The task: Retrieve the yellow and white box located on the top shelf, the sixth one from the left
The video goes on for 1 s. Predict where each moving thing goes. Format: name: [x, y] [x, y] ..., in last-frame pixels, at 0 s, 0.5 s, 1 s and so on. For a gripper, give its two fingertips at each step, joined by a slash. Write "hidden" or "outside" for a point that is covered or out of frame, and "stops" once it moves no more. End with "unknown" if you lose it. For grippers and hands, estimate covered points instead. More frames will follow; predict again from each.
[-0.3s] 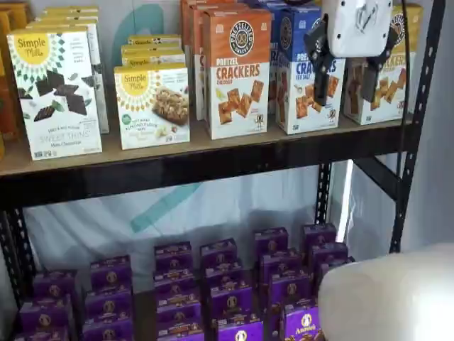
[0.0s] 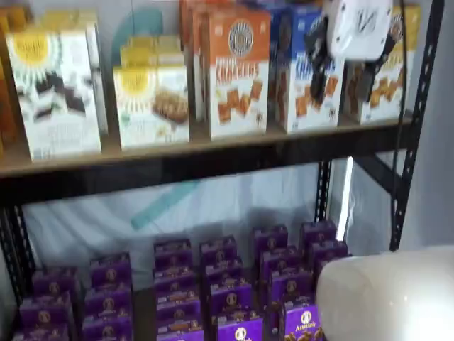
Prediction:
white gripper with black fingers: [316, 102]/[364, 99] [323, 109]/[370, 107] [336, 104]/[379, 98]

